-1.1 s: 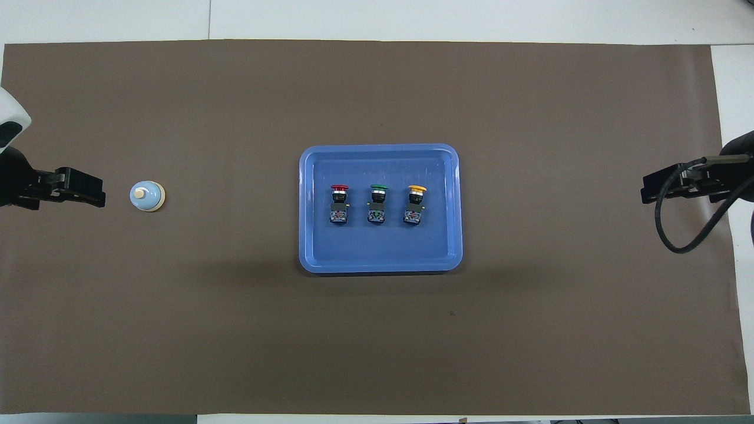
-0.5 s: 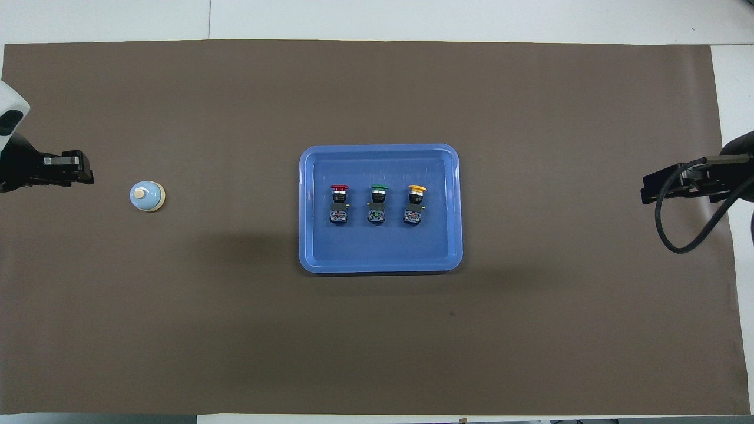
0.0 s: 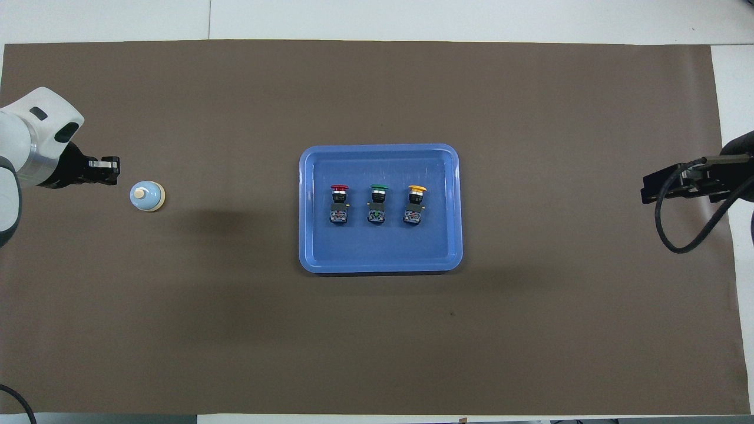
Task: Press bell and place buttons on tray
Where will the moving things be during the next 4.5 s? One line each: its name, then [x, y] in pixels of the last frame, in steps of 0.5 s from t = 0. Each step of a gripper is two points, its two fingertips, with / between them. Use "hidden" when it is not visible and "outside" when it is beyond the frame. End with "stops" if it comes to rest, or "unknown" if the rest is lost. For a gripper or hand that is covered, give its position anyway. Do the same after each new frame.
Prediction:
robot's left gripper: [102, 177]/[102, 177] [115, 177]/[114, 177] [126, 181]/[125, 181] [130, 186]/[129, 186] [105, 173]/[97, 174] [100, 181]/[49, 186] [83, 193]/[22, 199] [78, 192]/[15, 198] [77, 190]/[12, 195] [68, 188]/[0, 192]

